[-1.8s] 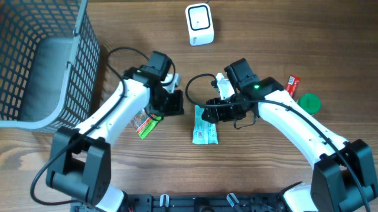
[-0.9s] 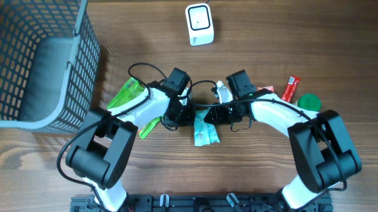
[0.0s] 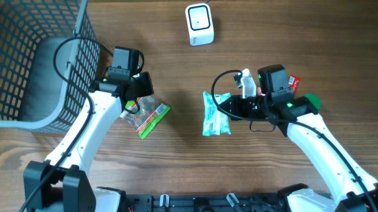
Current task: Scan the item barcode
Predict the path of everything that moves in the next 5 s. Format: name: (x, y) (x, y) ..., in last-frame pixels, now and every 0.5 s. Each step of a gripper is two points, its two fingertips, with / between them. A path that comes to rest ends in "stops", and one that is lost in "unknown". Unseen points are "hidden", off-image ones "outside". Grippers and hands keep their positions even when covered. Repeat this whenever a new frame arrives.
light blue snack packet: (216, 114) (239, 74) (228, 24) (207, 3) (202, 7) (198, 10) (221, 42) (243, 75) (257, 94) stops
small pink packet: (266, 97) (266, 97) (266, 97) (266, 97) (266, 97) (266, 97) (270, 97) (274, 98) stops
left gripper: (149, 74)/(152, 92) (155, 72)/(159, 91) (155, 72)/(159, 91) (155, 72)/(159, 91) (155, 72)/(159, 91) (155, 72)/(159, 91) (150, 79)/(155, 95) (146, 85)/(150, 100) (141, 92)/(146, 105) (137, 99)/(144, 112) (137, 106)/(142, 117)
right gripper: (219, 110)/(220, 105) (241, 71)/(242, 64) (221, 24)/(224, 18) (200, 4)/(206, 5) (196, 5)/(202, 8) (193, 7)/(197, 11) (204, 26)/(208, 21) (215, 45)/(219, 32) (221, 49)/(223, 32) (220, 38)/(219, 23) (220, 38)/(219, 23)

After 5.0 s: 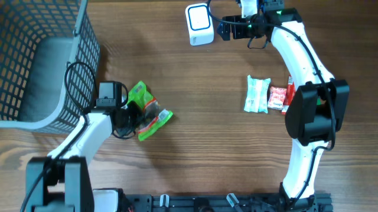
green snack bag: (148, 111) (115, 59) (112, 54) (141, 74) (165, 96) (164, 101) (130, 26) (161, 4) (190, 3) (195, 7) (203, 30)
left gripper: (137, 106)/(142, 117) (116, 61)/(122, 67) (116, 54)/(121, 59) (145, 74)/(149, 82) (166, 88)/(169, 102) (161, 96)/(163, 107) (128, 23)/(134, 27) (159, 6)/(165, 4) (187, 7)/(194, 4) (189, 12)/(196, 7) (197, 32)/(203, 30)
right gripper: (220, 38)/(219, 23) (223, 39)/(223, 22) (320, 50)/(330, 35) (360, 54)/(373, 39) stops

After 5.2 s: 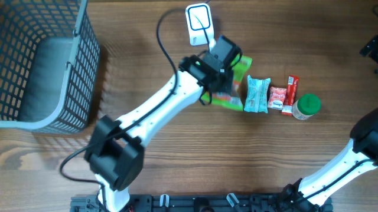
green snack bag: (229, 82) (228, 113) stops
left gripper: (230, 77)/(229, 90) (231, 75)/(230, 96) (191, 62)/(194, 84) (191, 62)/(194, 84) (191, 62)/(194, 84) (191, 62)/(194, 84) (191, 62)/(194, 84) (191, 62)/(194, 84) (191, 62)/(194, 84) (191, 62)/(194, 84) (187, 59)/(190, 85)
right gripper: (360, 53)/(374, 38) (360, 53)/(374, 38) (360, 53)/(374, 38) (357, 51)/(372, 36) (335, 15)/(351, 24) (339, 80)/(376, 87) (307, 126)/(355, 123) (268, 114)/(304, 108) (261, 112)/(295, 105) stops

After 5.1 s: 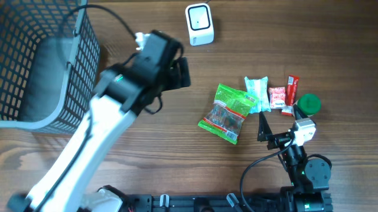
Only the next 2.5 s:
left gripper: (186, 59)/(190, 85) (70, 162)/(95, 153) (64, 126)/(95, 123) (79, 106)/(111, 107) (87, 108)/(121, 109) (95, 111)/(130, 111)

